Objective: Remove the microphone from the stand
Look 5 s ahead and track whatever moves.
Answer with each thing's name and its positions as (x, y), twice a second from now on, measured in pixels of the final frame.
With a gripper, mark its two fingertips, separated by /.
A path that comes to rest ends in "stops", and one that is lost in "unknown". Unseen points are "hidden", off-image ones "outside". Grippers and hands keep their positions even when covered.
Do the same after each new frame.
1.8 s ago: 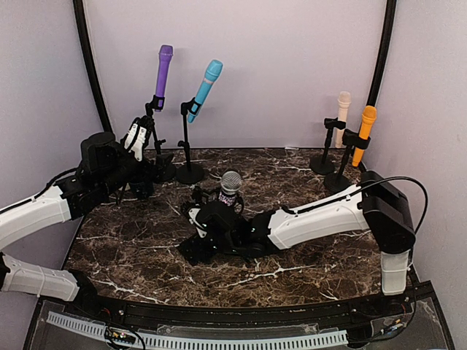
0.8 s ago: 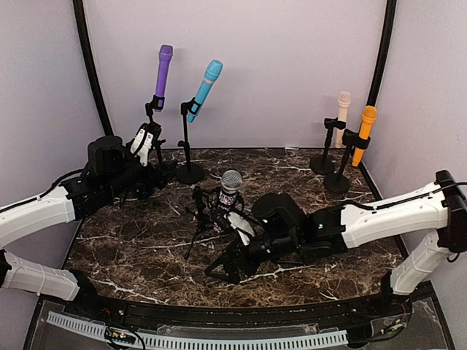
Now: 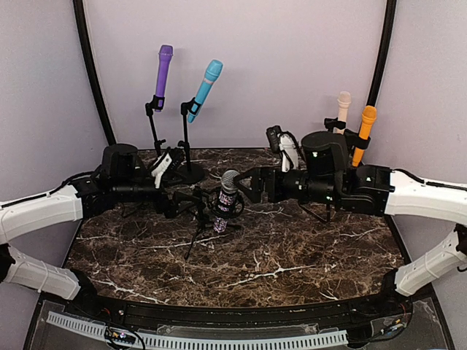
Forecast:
glittery microphone with silver head: (227, 200) (227, 200) (227, 200) (227, 199) (226, 197) (230, 196) (233, 192) (236, 181) (253, 165) (275, 148) (271, 161)
left gripper: (199, 198)/(193, 208) (207, 196)/(202, 206) (209, 194)/(204, 202) (208, 192)/(203, 198) (207, 190)/(203, 194) (209, 189)/(206, 194) stops
right gripper: (234, 179)/(244, 191) (217, 187)/(222, 201) (216, 189)/(221, 201) (217, 188)/(222, 198) (218, 185)/(222, 195) (221, 182)/(225, 192) (223, 175)/(228, 185) (226, 163)/(231, 173) (247, 143)/(251, 153) (275, 120)/(278, 131) (275, 138)/(280, 147)

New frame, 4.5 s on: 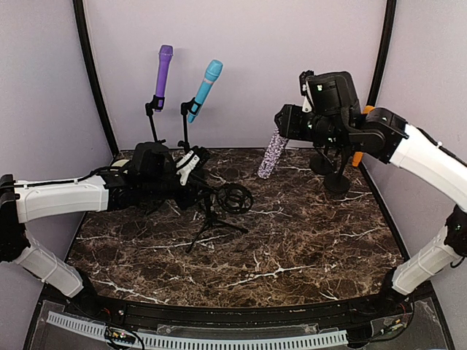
glittery microphone with silver head: (277, 147) (270, 162) (263, 169) (258, 175) (246, 167) (234, 156) (231, 154) (229, 153) stops
black tripod stand with shock mount: (220, 211) (220, 211) (220, 211) (220, 211) (220, 211) (219, 211) (216, 210) (213, 210) (207, 209) (196, 207) (192, 206)
left gripper: (213, 190)/(209, 194) (213, 190)/(209, 194) (212, 192)/(208, 200) (212, 200)/(206, 209) (207, 202)/(202, 210) (199, 201)/(195, 207) (187, 192)/(185, 199) (175, 184)/(175, 191) (167, 179)/(169, 185) (168, 179)/(170, 185) (166, 195)/(167, 201)
right gripper: (277, 118)/(280, 129) (275, 140)/(280, 148) (272, 150)/(278, 158) (270, 163)/(276, 170) (270, 167)/(277, 174) (266, 168)/(276, 175) (244, 179)/(252, 186) (221, 190)/(228, 196) (200, 198)/(206, 204) (185, 199)/(192, 206) (190, 187)/(199, 194)

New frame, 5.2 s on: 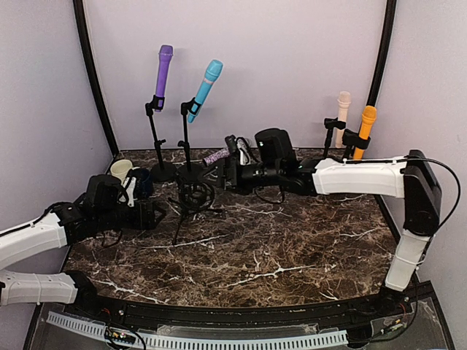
black tripod stand with shock mount: (192, 206) (192, 206) (192, 206) (193, 205) (187, 204) (159, 201) (124, 199) (104, 203) stops
left gripper: (165, 210)/(165, 215) (186, 225)/(182, 232) (183, 220)/(180, 230) (184, 220)/(181, 231) (179, 220)/(175, 231) (153, 222)/(150, 232) (132, 223)/(129, 233) (120, 224)/(118, 233) (120, 220)/(122, 232) (118, 198)/(119, 207) (123, 154)/(125, 161)
right gripper: (199, 176)/(211, 183) (232, 158)/(246, 165) (244, 161)/(257, 170) (247, 163)/(260, 171) (253, 162)/(265, 171) (255, 163)/(266, 171) (255, 163)/(266, 171) (256, 161)/(268, 170) (260, 159)/(272, 168) (267, 155)/(280, 166) (272, 155)/(285, 166)

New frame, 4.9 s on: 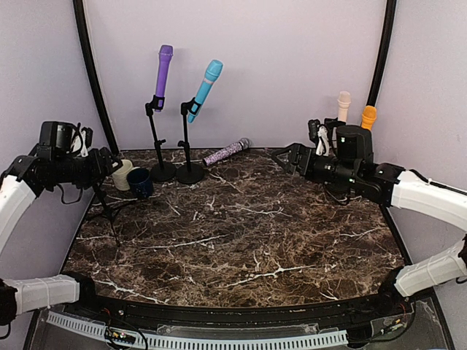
purple microphone: (163, 76) (163, 76) (163, 76) (161, 75) (161, 77) (159, 66) (169, 72) (193, 102) (201, 119) (211, 127) (212, 128)
black round-base microphone stand: (159, 147) (159, 147) (159, 147) (158, 147) (158, 148) (159, 142) (169, 156) (186, 197) (193, 215) stops
left gripper: (119, 158)/(121, 166) (148, 124)/(149, 132) (154, 121)/(154, 128) (153, 122)/(153, 128) (153, 124)/(152, 129) (153, 117)/(151, 121) (161, 129)/(159, 133) (179, 165)/(177, 170) (186, 183)/(184, 189) (190, 189)/(188, 194) (191, 189)/(188, 194)
right gripper: (271, 155)/(285, 166) (272, 152)/(285, 163) (266, 150)/(279, 161) (262, 148)/(274, 157) (260, 151)/(273, 160) (263, 154)/(276, 163) (258, 163)/(269, 172) (242, 180)/(251, 187) (216, 207)/(224, 212) (203, 211)/(209, 215) (199, 216)/(203, 220)

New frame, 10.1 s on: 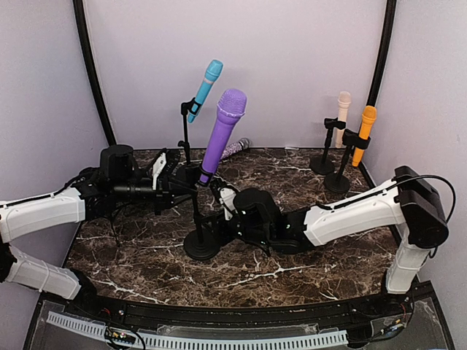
right gripper: (200, 219)/(205, 225) (204, 219)/(209, 225) (201, 217)/(205, 222) (199, 217)/(204, 223) (200, 218)/(205, 226) (202, 220)/(208, 228) (208, 216)/(214, 222) (202, 211)/(209, 222) (196, 213)/(203, 220) stops

